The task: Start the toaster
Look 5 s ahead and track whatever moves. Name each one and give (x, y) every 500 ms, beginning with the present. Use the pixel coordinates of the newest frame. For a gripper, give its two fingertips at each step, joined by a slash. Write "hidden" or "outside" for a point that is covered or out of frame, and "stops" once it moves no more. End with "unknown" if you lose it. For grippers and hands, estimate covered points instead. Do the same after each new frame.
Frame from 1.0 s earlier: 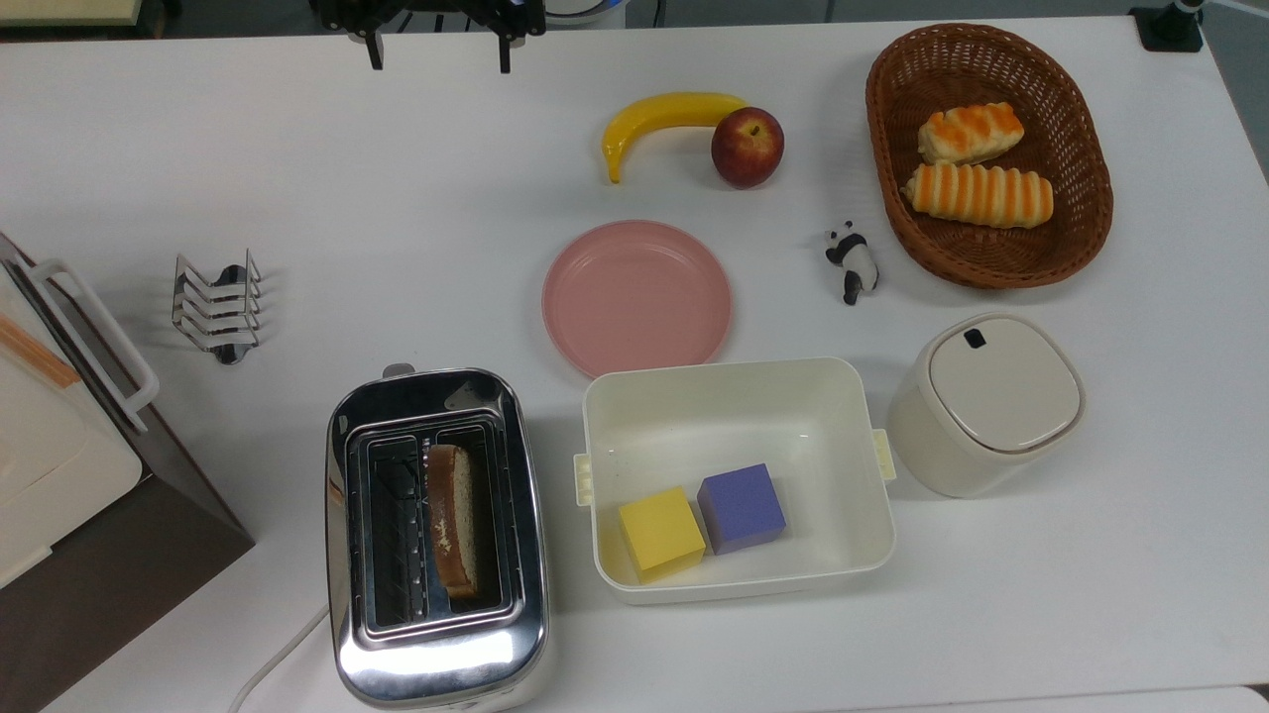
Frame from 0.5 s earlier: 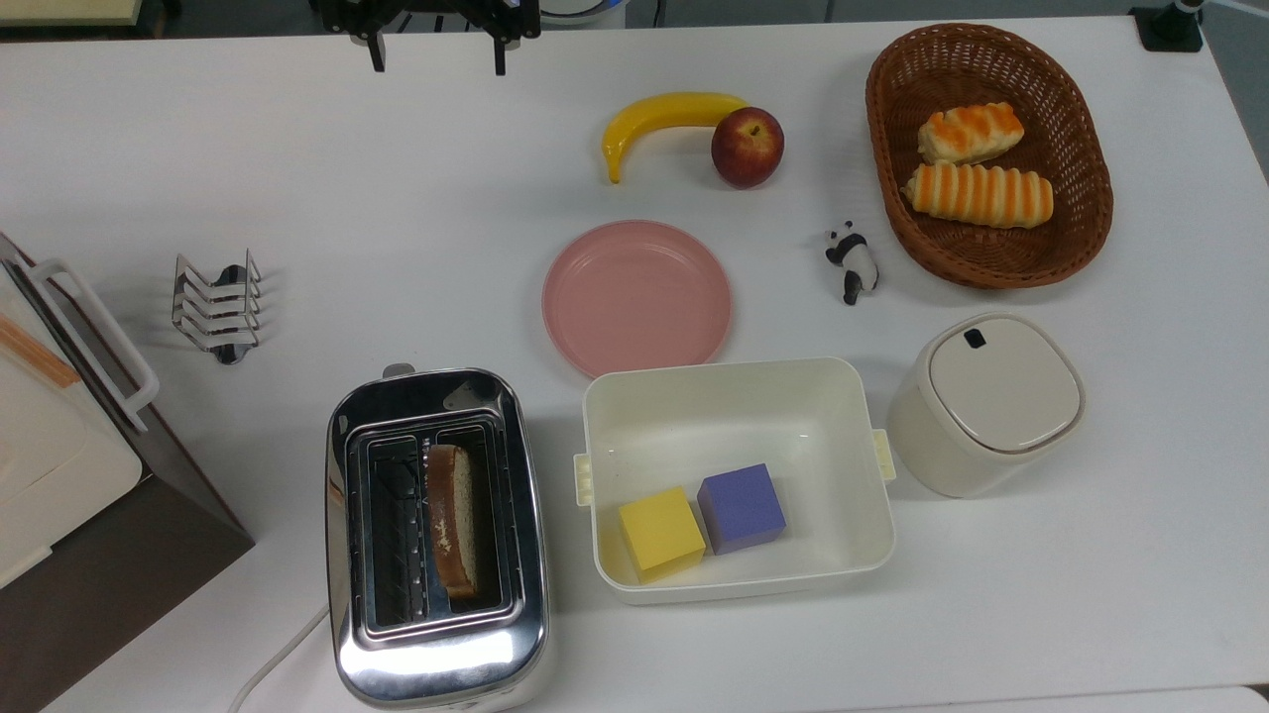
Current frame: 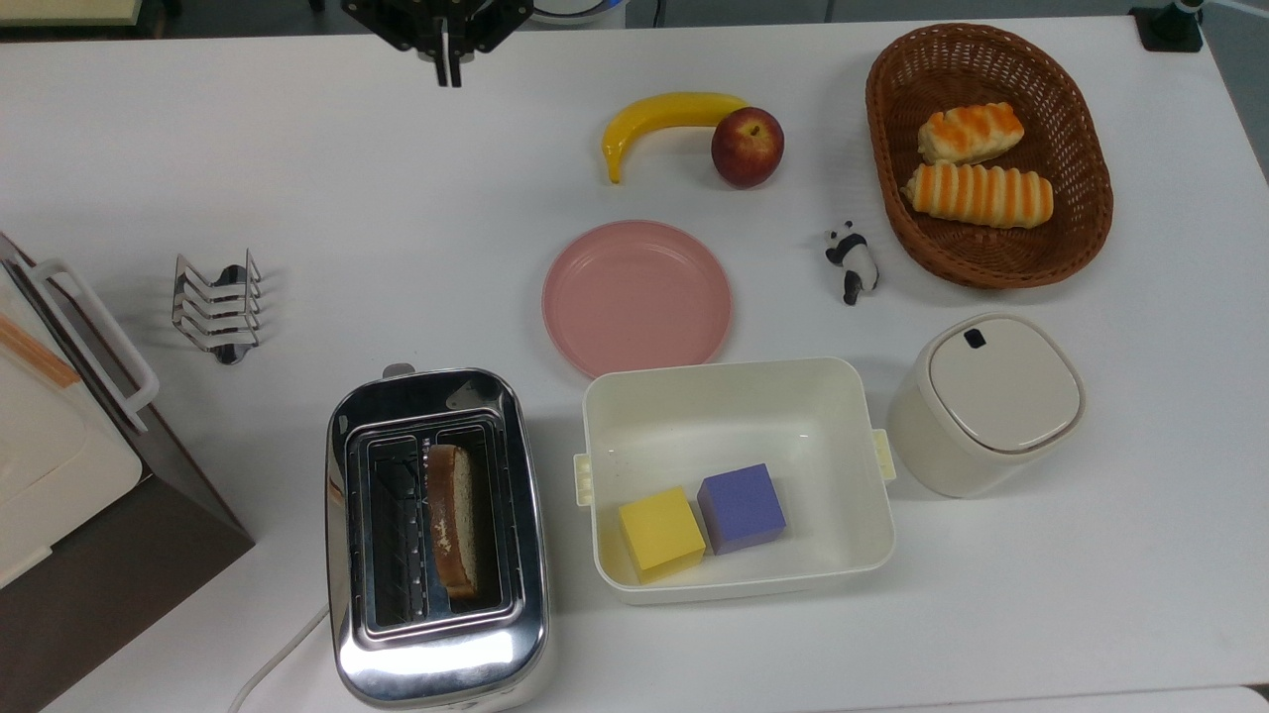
gripper: (445, 80)/(458, 81) (448, 119)/(449, 119) (386, 243)/(387, 243) (372, 341)/(373, 341) (386, 389)/(387, 389) (399, 405)/(400, 405) (399, 405)/(400, 405) (403, 403)/(404, 403) (433, 341)/(434, 340) (464, 223)/(465, 222) (471, 137)/(475, 137)

